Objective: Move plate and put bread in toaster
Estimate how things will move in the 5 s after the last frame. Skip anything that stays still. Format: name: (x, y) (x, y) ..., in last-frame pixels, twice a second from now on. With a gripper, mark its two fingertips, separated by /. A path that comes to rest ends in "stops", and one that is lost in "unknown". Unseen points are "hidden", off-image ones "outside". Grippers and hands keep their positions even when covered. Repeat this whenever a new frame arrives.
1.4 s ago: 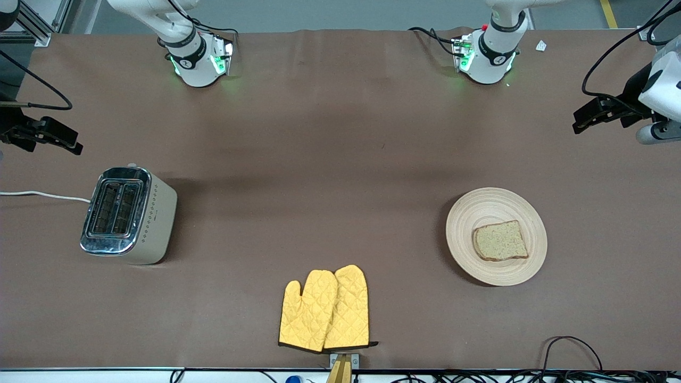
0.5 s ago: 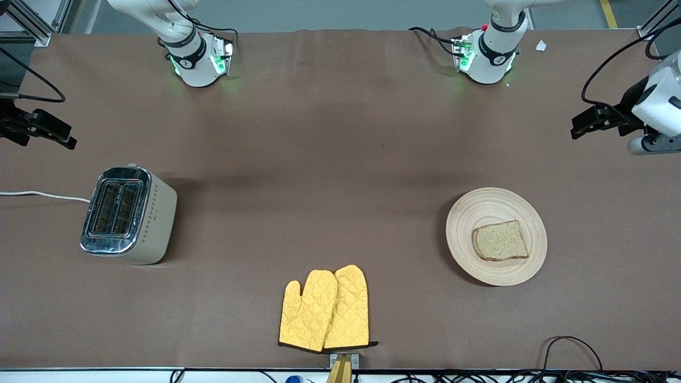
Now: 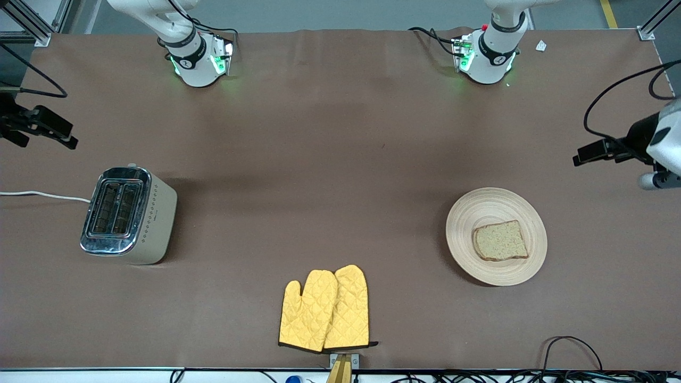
round wooden plate: (496, 236) (496, 236) (496, 236) (496, 236) (496, 236) (484, 234) (450, 227) (417, 219) (375, 210) (333, 200) (317, 197)
slice of bread: (500, 240) (500, 240) (500, 240) (500, 240) (500, 240) (488, 238) (454, 232) (421, 226) (379, 217) (337, 207) (320, 203)
robot's left gripper: (576, 163)/(613, 160) (574, 199)/(603, 200) (558, 218)/(577, 225) (548, 229)/(563, 237) (548, 235)/(555, 240) (539, 237)/(542, 240) (533, 234)/(534, 235) (484, 232)/(484, 233) (412, 221)/(413, 222) (369, 208)/(370, 209) (353, 203)/(359, 208)
robot's right gripper: (29, 143)/(75, 145) (49, 145)/(95, 144) (10, 141)/(55, 146) (16, 142)/(60, 147) (17, 141)/(62, 145) (17, 141)/(61, 144) (23, 141)/(67, 144) stops

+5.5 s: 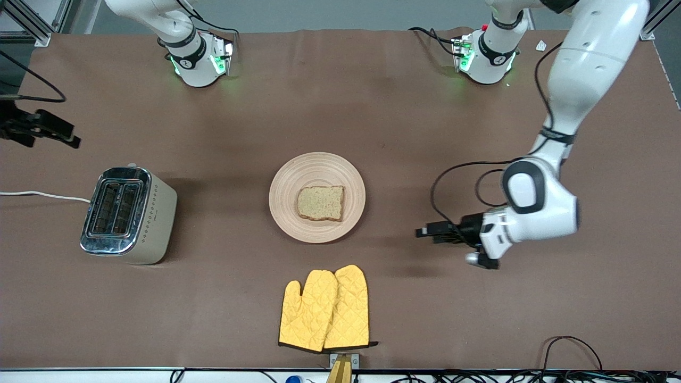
slice of bread: (320, 203) (320, 203) (320, 203) (320, 203) (320, 203) (320, 203) (320, 203) (293, 208) (240, 209) (164, 206) (112, 204)
robot's left gripper: (416, 233)/(432, 239) (495, 230)/(520, 236) (538, 198)/(574, 200) (548, 155)/(592, 155) (564, 125)/(609, 122) (562, 125)/(607, 122) stops
robot's right gripper: (34, 143)/(76, 144) (148, 170)/(186, 170) (242, 200)/(275, 201) (278, 209)/(305, 211) (283, 209)/(305, 211) (293, 205)/(307, 207) (300, 206)/(302, 206) (284, 204)/(285, 204) (220, 201)/(222, 201) (119, 203)/(121, 202) (71, 196)/(73, 196)

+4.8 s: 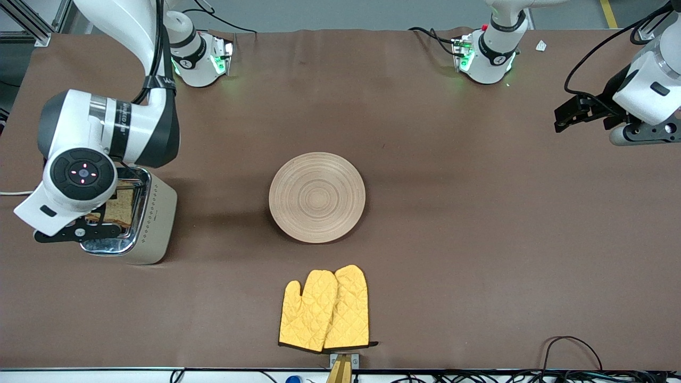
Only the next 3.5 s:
robot's right gripper: (76, 197)/(78, 197) (69, 201)/(71, 201) (84, 203)/(85, 203) (88, 207)/(114, 211) (56, 191)/(100, 199) (27, 174)/(71, 176) (22, 159)/(63, 157) (15, 142)/(59, 144)

